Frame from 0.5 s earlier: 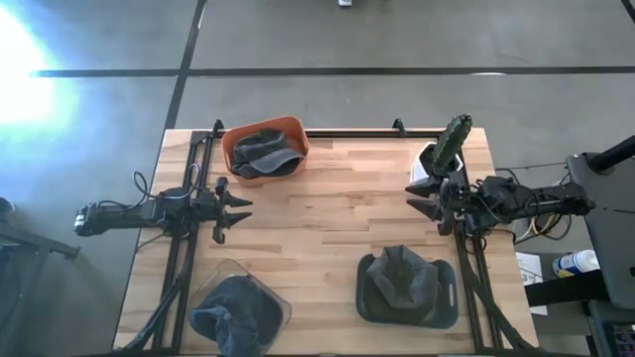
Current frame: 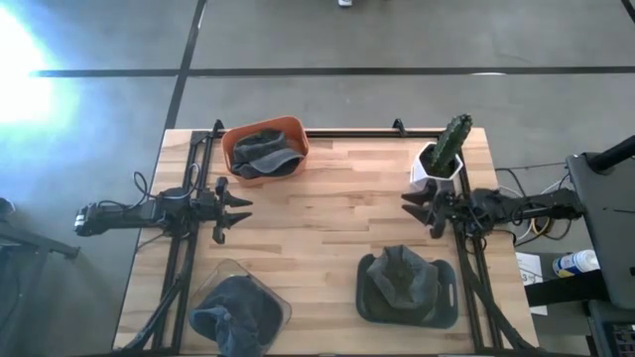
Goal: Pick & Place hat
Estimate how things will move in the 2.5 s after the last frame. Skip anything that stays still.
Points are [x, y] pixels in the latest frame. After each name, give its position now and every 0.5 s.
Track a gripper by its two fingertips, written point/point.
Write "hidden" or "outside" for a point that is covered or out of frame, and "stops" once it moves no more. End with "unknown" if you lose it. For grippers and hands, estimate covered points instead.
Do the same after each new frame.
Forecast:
right gripper: [401, 196]/[401, 206] [396, 203]/[396, 214] [399, 200]/[399, 211] [402, 212]/[406, 225] [402, 222]/[408, 237] [401, 223]/[407, 237]

